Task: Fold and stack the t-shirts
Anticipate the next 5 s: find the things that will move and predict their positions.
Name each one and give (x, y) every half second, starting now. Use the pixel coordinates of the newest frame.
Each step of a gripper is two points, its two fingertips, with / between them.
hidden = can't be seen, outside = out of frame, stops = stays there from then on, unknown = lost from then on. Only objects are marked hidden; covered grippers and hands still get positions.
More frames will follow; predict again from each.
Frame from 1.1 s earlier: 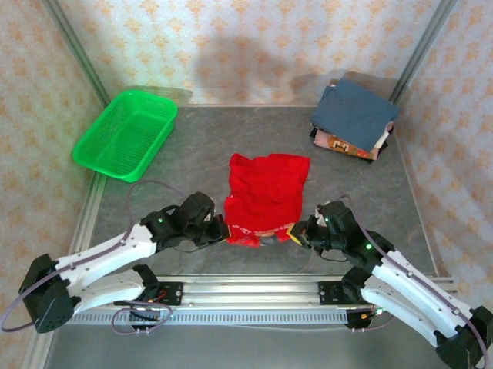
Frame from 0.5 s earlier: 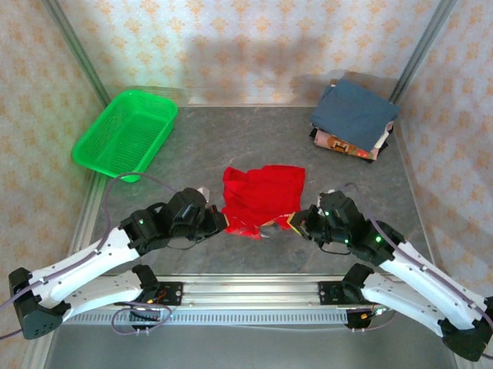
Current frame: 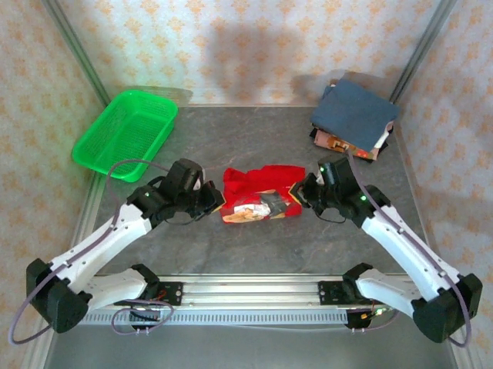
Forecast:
red teddy bear t-shirt: (261, 194) (262, 193) (263, 191) (263, 190) (263, 190) (263, 190) (268, 177) (276, 155) (289, 127) (307, 99) (310, 104)
robot's left gripper: (223, 202)/(223, 202) (227, 184)/(227, 184) (231, 172)/(231, 172) (212, 108)/(228, 95) (176, 145)/(201, 137) (165, 190)/(191, 183) (155, 190)/(183, 186) (149, 184)/(178, 182) (148, 178)/(178, 176) (146, 176)/(176, 174) (144, 176)/(175, 174)
robot's right gripper: (292, 192)/(292, 193) (293, 178)/(293, 179) (291, 170)/(292, 171) (291, 116)/(303, 131) (299, 172)/(318, 185) (283, 188)/(302, 196) (291, 191)/(295, 192) (289, 150)/(289, 150) (297, 118)/(298, 118) (307, 86)/(307, 86) (318, 84)/(319, 84)

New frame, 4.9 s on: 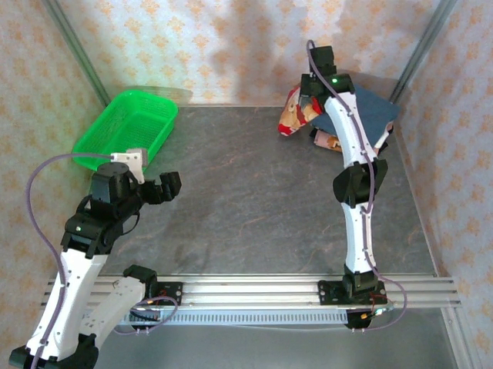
red teddy bear t-shirt: (306, 106) (327, 94) (340, 88) (344, 92) (347, 96) (353, 106) (360, 118) stops
robot's left gripper: (145, 176)/(175, 174) (143, 176)/(174, 174) (143, 176)/(174, 175) (143, 178)/(174, 176) (146, 181)/(177, 178) (148, 183)/(178, 181) (149, 184)/(179, 182) (149, 185)/(179, 183) (140, 177)/(170, 171) (131, 192)/(159, 185) (140, 180)/(167, 174)
robot's right gripper: (314, 86)/(314, 86) (346, 68)/(346, 68) (360, 75)/(360, 75) (365, 77)/(365, 77) (370, 80)/(371, 80) (383, 103)/(384, 103) (389, 120)/(399, 123) (376, 127)/(400, 136) (369, 155)/(396, 168) (347, 185)/(371, 198) (346, 172)/(371, 183)

